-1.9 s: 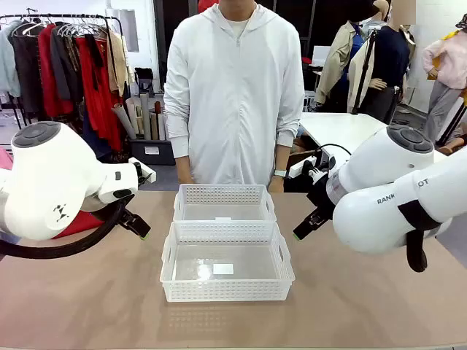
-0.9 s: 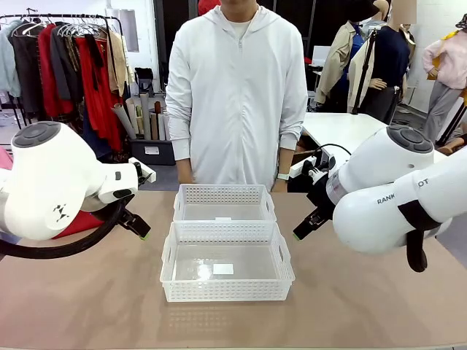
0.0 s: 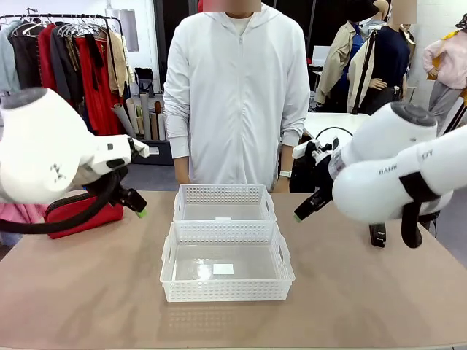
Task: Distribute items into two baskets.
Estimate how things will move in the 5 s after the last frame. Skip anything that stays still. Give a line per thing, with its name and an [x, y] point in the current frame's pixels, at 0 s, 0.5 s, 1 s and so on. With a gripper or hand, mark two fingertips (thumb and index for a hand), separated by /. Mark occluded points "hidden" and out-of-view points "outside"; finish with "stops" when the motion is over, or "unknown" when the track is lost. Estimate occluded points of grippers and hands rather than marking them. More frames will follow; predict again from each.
hand on the left: [192, 200]/[186, 209] [192, 199]/[187, 208] [191, 197]/[185, 207] [195, 191]/[190, 201] [204, 154]/[206, 163] [165, 125]/[155, 129] [149, 141]/[127, 147] [144, 163]/[113, 172] [144, 163]/[113, 173] stops
hand on the right: [272, 202]/[277, 211] [270, 200]/[274, 210] [269, 199]/[273, 209] [270, 199]/[275, 208] [270, 198]/[275, 208] [265, 199]/[270, 208] [260, 198]/[264, 207] [255, 197]/[260, 206] [255, 198]/[260, 208] [258, 199]/[263, 208] [262, 200]/[266, 210]
robot's left gripper: [142, 211]/[117, 200] [124, 193]/[102, 189] [68, 174]/[47, 176] [27, 157]/[7, 163] [1, 155]/outside outside outside outside outside outside [20, 149]/[3, 155]
robot's right gripper: [321, 203]/[298, 218] [345, 184]/[323, 190] [381, 174]/[361, 173] [420, 161]/[407, 150] [447, 161]/[438, 148] [448, 162]/[441, 149] stops

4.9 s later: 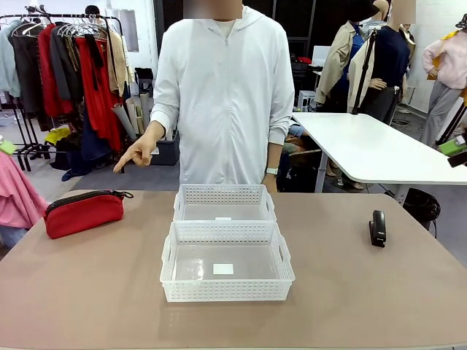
hand on the left: [146, 163]/[115, 171] [150, 163]/[120, 170] [154, 162]/[123, 169] [155, 161]/[125, 169] [154, 162]/[124, 170] [154, 163]/[125, 171] [154, 164]/[125, 172] [153, 164]/[125, 172] [152, 164]/[124, 172] [155, 161]/[127, 168] [189, 179]/[179, 189]
hand on the right: [260, 200]/[265, 209] [269, 202]/[273, 211] [271, 202]/[276, 211] [271, 201]/[276, 210] [270, 201]/[274, 210] [270, 201]/[274, 210] [270, 201]/[274, 210] [269, 201]/[273, 210] [268, 201]/[272, 210] [267, 201]/[272, 211] [264, 201]/[269, 211]
robot's left gripper: [13, 151]/outside [45, 154]/[29, 155] [54, 158]/[40, 156] [63, 165]/[53, 160] [70, 191]/[62, 182] [81, 208]/[73, 195] [85, 215]/[77, 202] [84, 215]/[78, 205] [82, 213]/[80, 210] stops

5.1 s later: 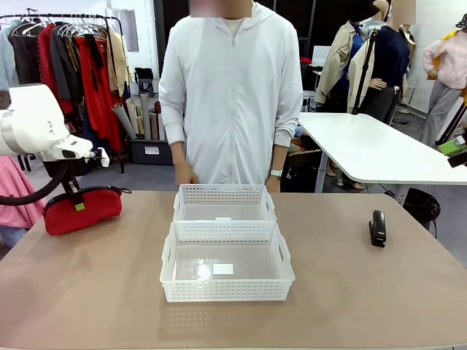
red zippered pencil case: [83, 209] [60, 181] [43, 157] [37, 150] [38, 151] [37, 150] [37, 150] [37, 150] [37, 150] [44, 153] [62, 153]
hand on the left: [198, 184]/[191, 195] [182, 198]/[177, 207] [181, 198]/[176, 208] [181, 198]/[175, 208] [180, 199]/[175, 208] [188, 185]/[182, 195] [220, 150]/[211, 160] [238, 159]/[225, 171] [237, 163]/[224, 176] stops
hand on the right: [263, 201]/[268, 211] [260, 201]/[264, 210] [257, 199]/[262, 209] [255, 199]/[260, 209] [254, 199]/[259, 208] [253, 198]/[258, 208] [255, 198]/[260, 208] stops
robot's left gripper: [80, 209]/[80, 208] [59, 182]/[59, 181] [34, 149]/[35, 147] [35, 153]/[36, 152] [32, 150]/[33, 148] [32, 150]/[33, 149] [32, 150]/[33, 149] [32, 150]/[33, 149] [32, 150]/[33, 149] [38, 152]/[39, 151] [58, 151]/[59, 149]

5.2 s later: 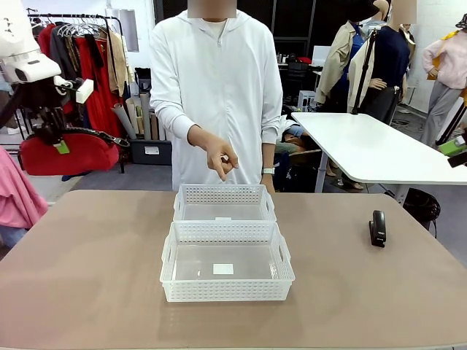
red zippered pencil case: [69, 152] [89, 151] [104, 156] [119, 165] [130, 165] [136, 168] [142, 170] [120, 171] [79, 171] [66, 171] [65, 171]
hand on the left: [236, 166]/[224, 180] [237, 169]/[223, 182] [238, 170]/[225, 183] [241, 172]/[228, 185] [239, 164]/[225, 173] [225, 122]/[206, 111] [211, 80]/[186, 48] [204, 64]/[177, 26] [201, 65]/[176, 30] [203, 65]/[179, 32] [215, 104]/[195, 88]
robot's left gripper: [65, 151]/[66, 150] [84, 150]/[85, 149] [100, 154]/[101, 153] [113, 164]/[114, 164] [125, 165]/[126, 164] [135, 171]/[136, 170] [145, 172]/[146, 171] [79, 164]/[80, 164] [67, 170]/[68, 169] [61, 170]/[62, 169] [61, 170]/[62, 169]

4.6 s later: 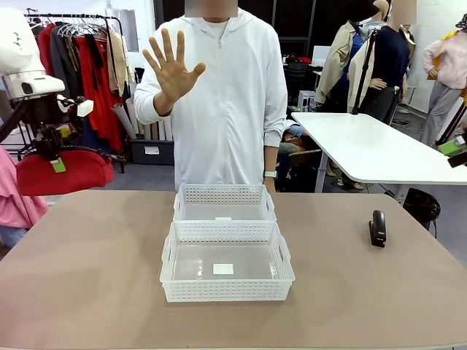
red zippered pencil case: [65, 171] [65, 171] [65, 171] [65, 171] [65, 173] [66, 184] [75, 201] [105, 205] [134, 209] [161, 215] [188, 221]
hand on the left: [204, 66]/[180, 32] [218, 114]/[199, 102] [233, 163]/[218, 172] [239, 191]/[227, 213] [232, 188]/[221, 211] [229, 187]/[219, 210] [231, 189]/[222, 210] [230, 190]/[220, 212] [231, 189]/[221, 211] [234, 188]/[223, 210] [235, 187]/[224, 207]
hand on the right: [260, 203]/[264, 212] [267, 204]/[271, 213] [274, 204]/[279, 214] [273, 203]/[278, 213] [264, 201]/[269, 210] [263, 201]/[267, 210] [264, 201]/[269, 210] stops
robot's left gripper: [61, 170]/[62, 169] [61, 170]/[62, 169] [61, 170]/[62, 169] [61, 170]/[62, 169] [62, 171]/[63, 170] [60, 181]/[61, 180] [73, 201]/[74, 200] [99, 202]/[100, 201] [133, 207]/[133, 205] [161, 215]/[161, 213] [185, 217]/[184, 215]

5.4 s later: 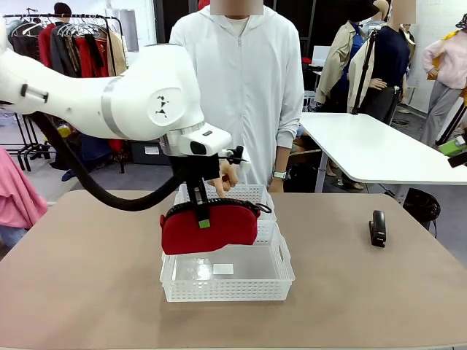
red zippered pencil case: [209, 226] [218, 237] [223, 248] [228, 258] [228, 258] [230, 257] [229, 258] stops
robot's left gripper: [205, 222]/[204, 220] [215, 235]/[214, 233] [222, 244]/[222, 242] [223, 254]/[222, 252] [224, 255]/[223, 253] [226, 253]/[225, 249] [227, 250]/[223, 235] [226, 245]/[220, 224] [216, 231]/[211, 211] stops

